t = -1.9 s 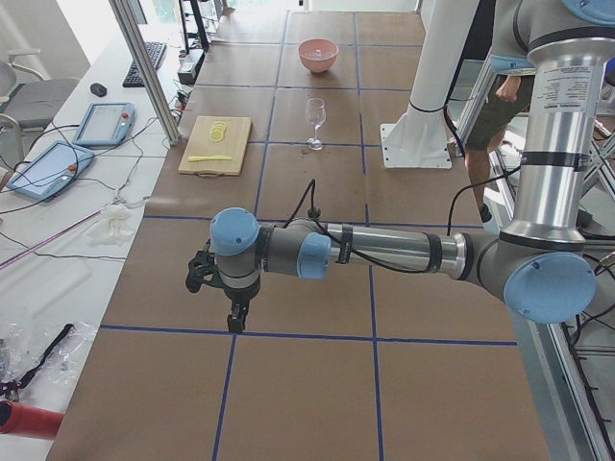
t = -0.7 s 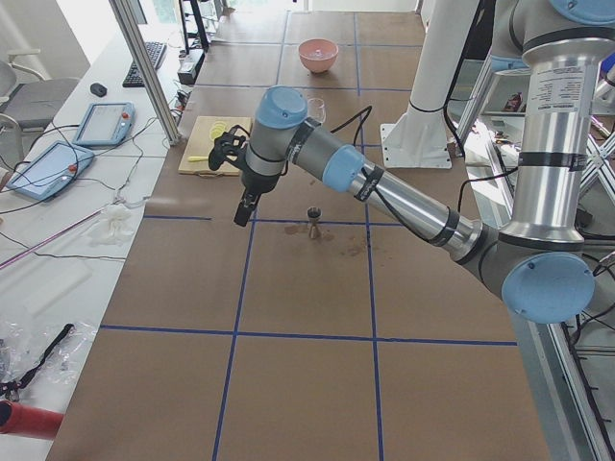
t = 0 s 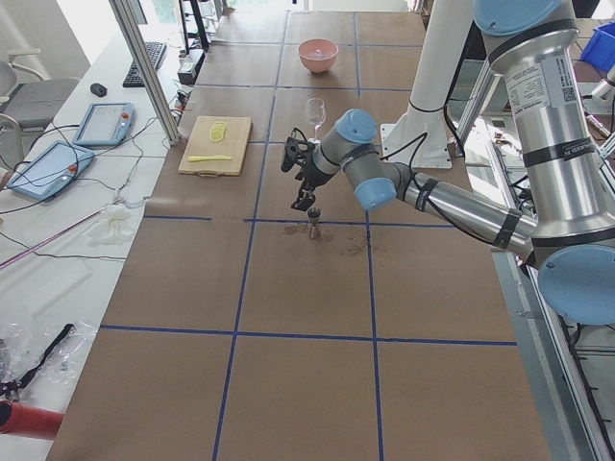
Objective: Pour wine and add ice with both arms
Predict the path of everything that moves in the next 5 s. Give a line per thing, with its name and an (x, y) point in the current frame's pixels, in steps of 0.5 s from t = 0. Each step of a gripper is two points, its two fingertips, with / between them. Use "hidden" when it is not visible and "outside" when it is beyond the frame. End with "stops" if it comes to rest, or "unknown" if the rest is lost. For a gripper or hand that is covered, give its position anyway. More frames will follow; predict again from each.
steel jigger: (313, 222) (313, 222) (313, 222) (313, 222) (313, 222) (313, 222) (313, 222) (313, 222) (313, 221) (311, 214) (308, 198)
robot's left gripper: (293, 207)/(297, 181) (312, 212)/(312, 186) (325, 216)/(324, 193) (326, 228)/(325, 206) (320, 234)/(319, 212) (314, 233)/(314, 213) (312, 237)/(312, 221) (311, 234)/(310, 221) (309, 229)/(309, 223) (307, 221)/(307, 216) (304, 205)/(304, 200)

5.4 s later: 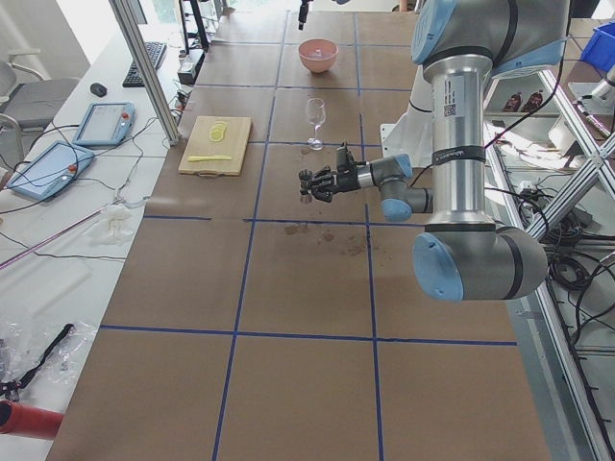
steel jigger: (306, 186) (302, 160) (299, 134) (301, 119) (304, 108) (306, 103) stops
robot's left gripper: (301, 193)/(301, 188) (293, 179)/(294, 175) (291, 143)/(293, 139) (295, 110)/(297, 107) (299, 107)/(301, 104) (303, 107)/(305, 106) (305, 107)/(308, 106) (304, 106)/(307, 108) (303, 104)/(306, 107) stops
robot's right gripper: (302, 32)/(305, 25) (310, 40)/(313, 34) (316, 44)/(320, 37) (318, 47)/(321, 40) (319, 51)/(323, 44) stops

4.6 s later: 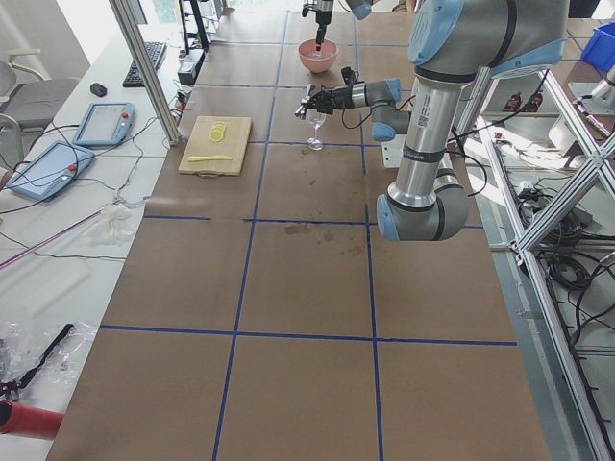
steel jigger: (307, 102) (307, 102) (307, 103) (307, 102) (307, 101) (305, 102) (302, 108) (299, 114) (297, 122) (296, 134) (295, 148)
robot's left gripper: (301, 103)/(303, 107) (300, 101)/(301, 105) (303, 103)/(304, 107) (304, 103)/(306, 108) (304, 101)/(305, 106) (302, 100)/(303, 104) (299, 107)/(300, 111) (294, 113)/(295, 118) (291, 122)/(292, 126) (289, 130)/(291, 133) (289, 145)/(291, 149)

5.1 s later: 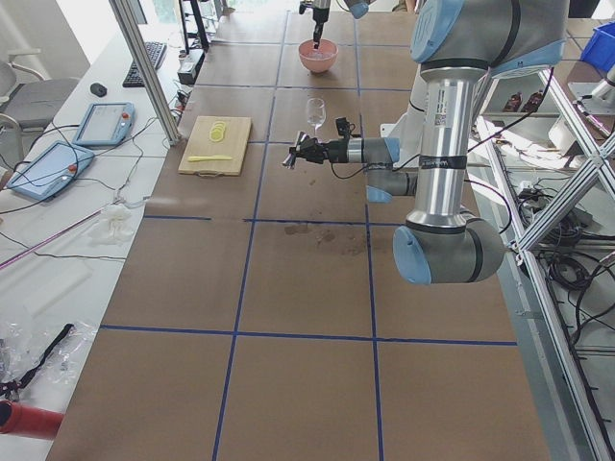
steel jigger: (295, 151) (297, 172) (298, 193) (299, 204) (299, 208) (300, 212) stops
robot's left gripper: (289, 151)/(291, 154) (291, 175)/(293, 176) (292, 197)/(294, 194) (293, 208)/(294, 204) (293, 216)/(294, 212) (294, 219)/(295, 214) (295, 221)/(296, 214) (298, 228)/(302, 210) (307, 226)/(313, 207) (319, 225)/(326, 206) (332, 224)/(338, 205)
robot's right gripper: (317, 51)/(318, 49) (314, 46)/(315, 44) (311, 44)/(312, 42) (308, 38)/(309, 36) (308, 35)/(309, 34) (308, 34)/(308, 33) (307, 33)/(308, 32) (302, 32)/(303, 32) (299, 36)/(300, 35) (296, 44)/(297, 44) (298, 61)/(299, 61)

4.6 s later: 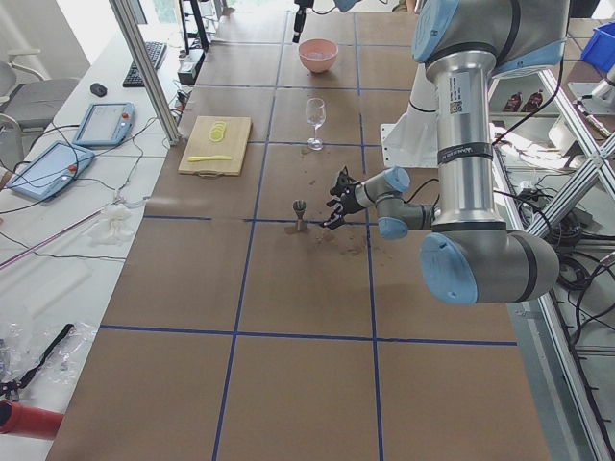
robot's left gripper: (321, 225)/(328, 206) (333, 224)/(339, 205) (332, 214)/(336, 194) (320, 197)/(324, 177) (312, 195)/(318, 175) (290, 185)/(299, 167) (255, 197)/(268, 178) (231, 242)/(246, 218) (231, 285)/(244, 256) (252, 321)/(262, 289) (260, 333)/(268, 300)
robot's right gripper: (296, 46)/(297, 46) (299, 65)/(300, 64) (309, 86)/(309, 85) (316, 98)/(317, 96) (316, 98)/(317, 95) (313, 92)/(315, 88) (303, 78)/(304, 71) (287, 57)/(287, 48) (290, 36)/(287, 27) (295, 19)/(292, 11) (295, 16)/(293, 8)

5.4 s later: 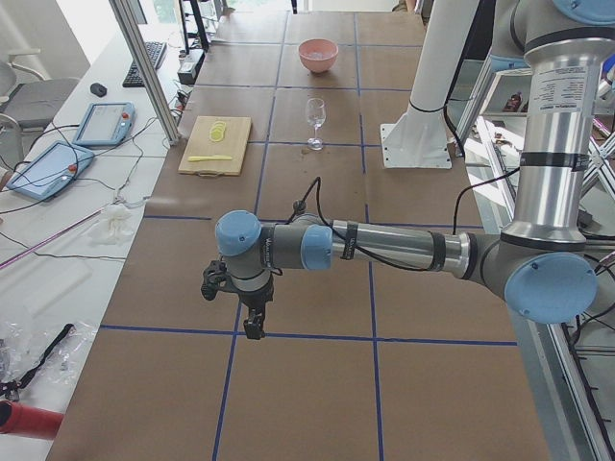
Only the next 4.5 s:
robot's left gripper: (261, 335)/(269, 302) (262, 338)/(270, 304) (271, 337)/(277, 303) (278, 338)/(283, 304) (278, 338)/(283, 304) (277, 339)/(283, 305) (273, 336)/(280, 302) (264, 332)/(272, 299) (257, 338)/(265, 302) (255, 338)/(262, 302)

